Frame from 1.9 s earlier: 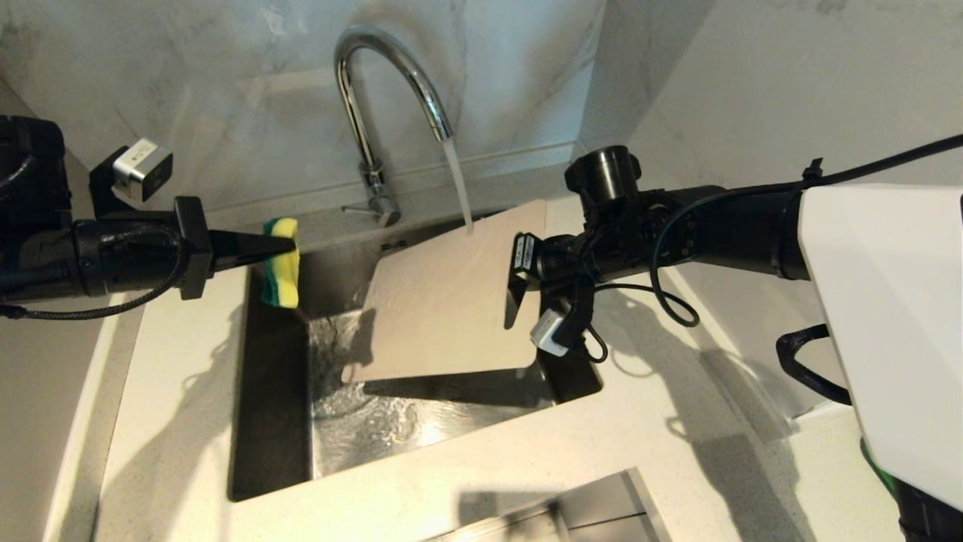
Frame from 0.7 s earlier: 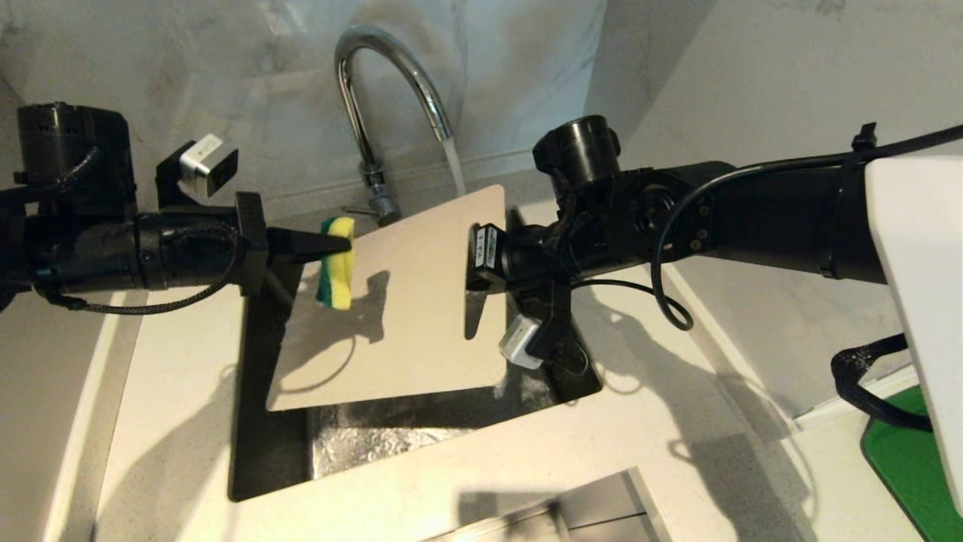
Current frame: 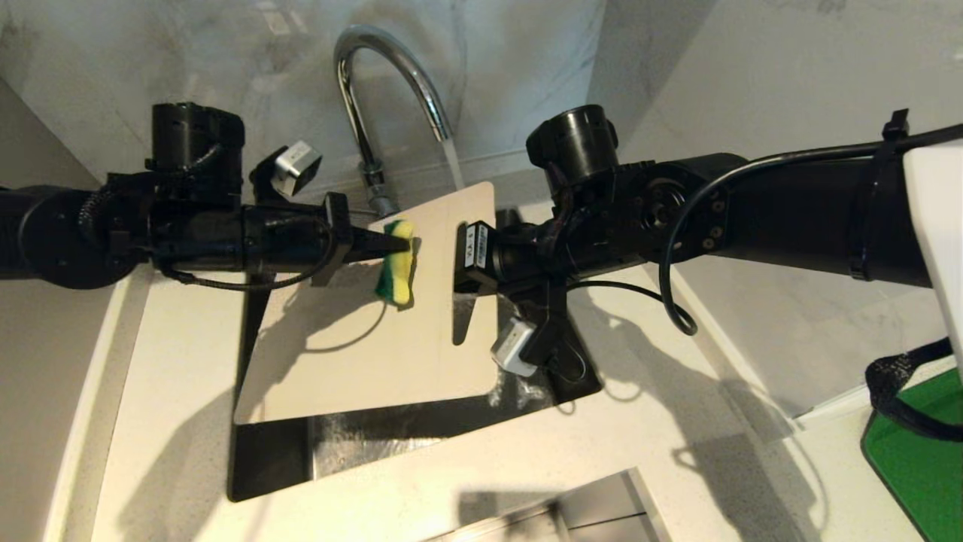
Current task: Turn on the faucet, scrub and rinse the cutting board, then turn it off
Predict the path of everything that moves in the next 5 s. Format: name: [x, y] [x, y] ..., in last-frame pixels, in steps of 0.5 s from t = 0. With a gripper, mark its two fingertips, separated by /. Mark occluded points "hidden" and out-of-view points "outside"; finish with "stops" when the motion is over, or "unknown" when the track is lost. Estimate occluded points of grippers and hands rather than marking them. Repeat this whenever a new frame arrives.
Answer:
beige cutting board: [384, 316] [395, 315] [406, 313] [406, 303] [403, 302] [393, 307] [400, 311] [412, 313] [408, 313] [403, 313] [414, 322]
yellow and green sponge: [396, 262] [369, 292] [342, 322] [292, 357] [307, 335] [374, 254] [400, 253] [351, 291] [340, 282] [329, 272] [311, 260]
robot's left gripper: [400, 250]/[401, 249] [391, 271]/[392, 270] [340, 317]/[341, 316] [288, 356]/[289, 356] [312, 334]/[312, 334] [382, 237]/[383, 236] [406, 244]/[407, 243] [347, 290]/[347, 289] [290, 316]/[290, 315] [301, 301]/[302, 301] [318, 240]/[318, 239]
robot's right gripper: [456, 286]/[450, 284] [458, 282]/[453, 279] [458, 280]/[453, 277] [466, 272]/[461, 270] [467, 274]/[462, 272] [466, 276]/[461, 273] [469, 279]/[464, 276] [469, 279]/[465, 276] [470, 278]/[466, 275] [471, 279]/[467, 276] [477, 297]/[472, 294]

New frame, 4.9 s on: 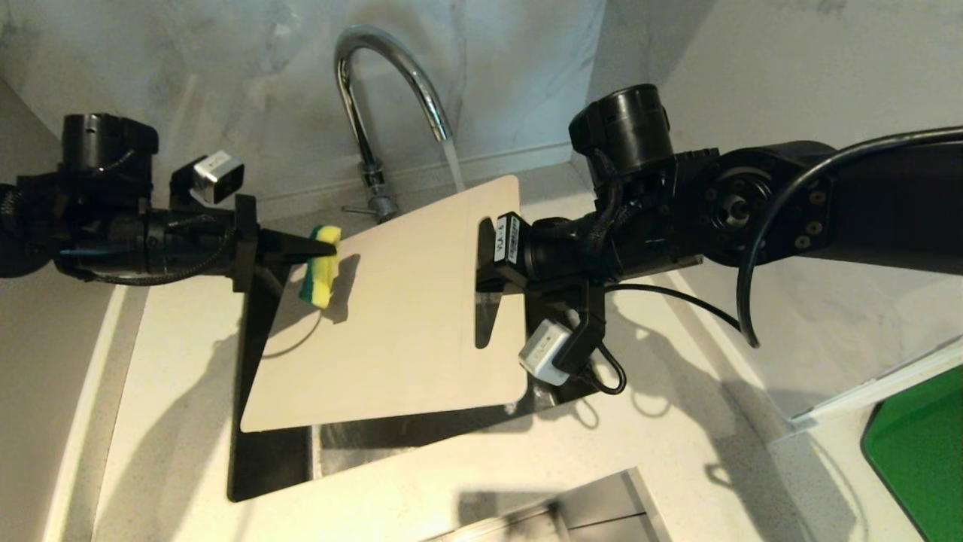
beige cutting board: [400, 313] [452, 348] [503, 383] [560, 409] [628, 418] [696, 426] [713, 438] [703, 452] [694, 465] [661, 451] [625, 442]
yellow and green sponge: [320, 265] [285, 246] [249, 227] [228, 217] [235, 225] [241, 234] [252, 241] [265, 248] [278, 254] [308, 263] [328, 268]
robot's left gripper: [325, 256]/[325, 255] [271, 209]/[271, 208] [238, 199]/[238, 197] [240, 206]/[241, 205] [245, 212]/[246, 211] [252, 222]/[252, 220] [263, 229]/[263, 228] [269, 234]/[269, 232] [288, 242]/[288, 241] [314, 251]/[315, 250] [336, 257]/[336, 256]
robot's right gripper: [475, 286]/[470, 283] [502, 343]/[497, 340] [575, 402]/[571, 398] [667, 415]/[663, 410] [765, 467]/[763, 459] [787, 489]/[785, 481] [787, 485]/[785, 476] [786, 519]/[783, 509] outside outside outside

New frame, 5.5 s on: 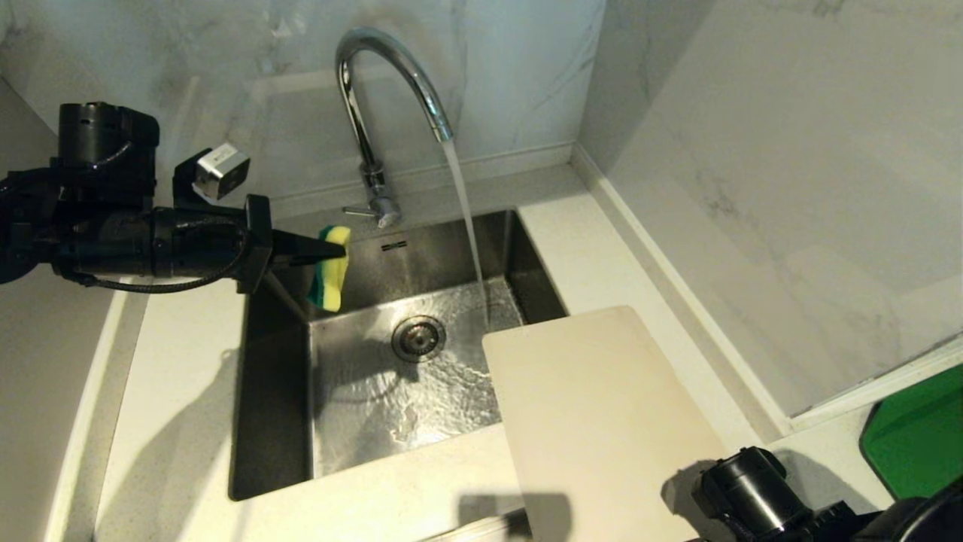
beige cutting board: [617, 447] [607, 439] stops
yellow and green sponge: [330, 268] [330, 271] [330, 274] [330, 274] [316, 257] [276, 239] [247, 236] [231, 242] [230, 256] [227, 269] [228, 284]
robot's left gripper: [336, 257]/[337, 257] [337, 261]/[337, 260] [336, 264]/[336, 263] [337, 264]/[338, 264] [325, 248]/[325, 247] [284, 228]/[285, 227] [250, 219]/[251, 218] [242, 231]/[243, 230] [241, 244]/[242, 243] [238, 257]/[239, 256] [241, 272]/[241, 271]
robot's right gripper: outside outside outside outside outside outside/[637, 540] outside/[626, 486] [640, 417]/[640, 415] [696, 348]/[697, 347] [834, 366]/[836, 365] outside

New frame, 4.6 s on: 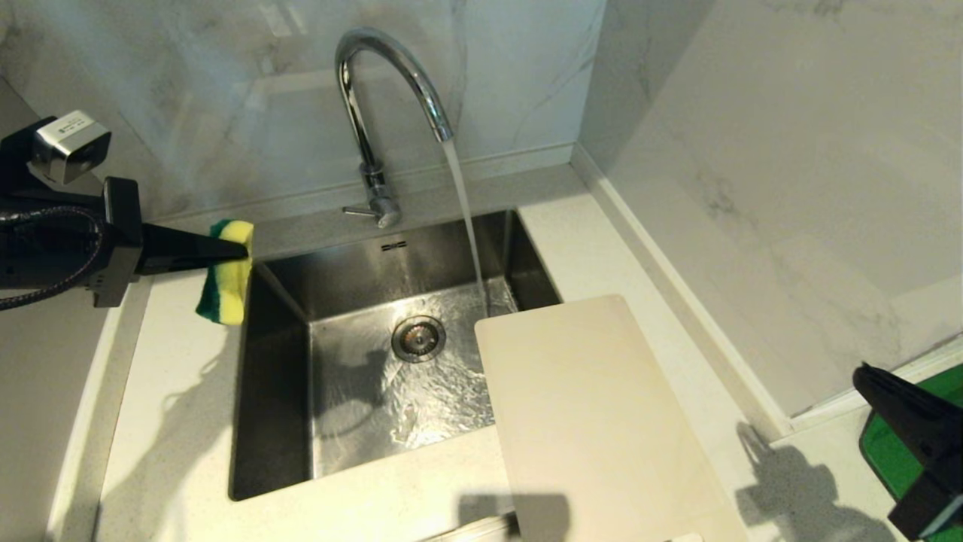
yellow and green sponge: [226, 271] [229, 287] [229, 304] [234, 312] [224, 340] [206, 377] [188, 414] stops
robot's left gripper: [237, 259]/[238, 258] [240, 275]/[241, 274] [240, 291]/[241, 291] [247, 298]/[248, 297] [228, 319]/[229, 319] [207, 373]/[208, 373] [200, 403]/[201, 403] [190, 415]/[210, 412] [167, 381]/[214, 370] [264, 265]/[265, 265] [349, 216]/[349, 216]
robot's right gripper: [859, 382]/[861, 381] outside outside outside outside stops

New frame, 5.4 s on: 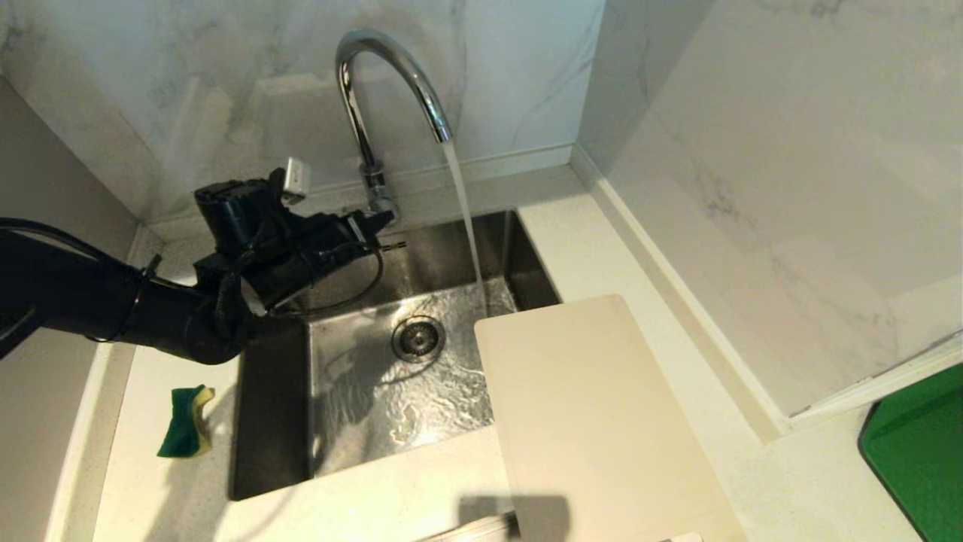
robot's left gripper: [388, 217]/[389, 217] [385, 222]/[386, 222] [364, 221]/[365, 220] [354, 217]/[355, 217] [344, 205]/[345, 205] [343, 218]/[344, 218] [355, 235]/[355, 235] [384, 222]/[385, 222] [387, 211]/[388, 211] [380, 201]/[381, 201] [365, 198]/[366, 198]

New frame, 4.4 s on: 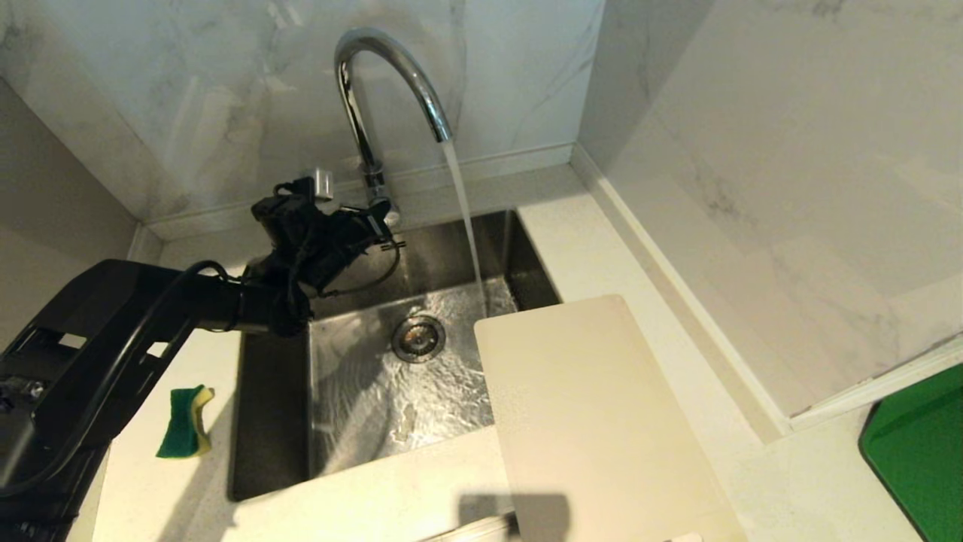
robot's left gripper: [385, 204]/[386, 204] [367, 198]/[367, 198] [358, 196]/[359, 196] [353, 191]/[354, 191] [310, 196]/[310, 196] [151, 130]/[152, 129] outside outside outside [8, 522]/[10, 523] outside

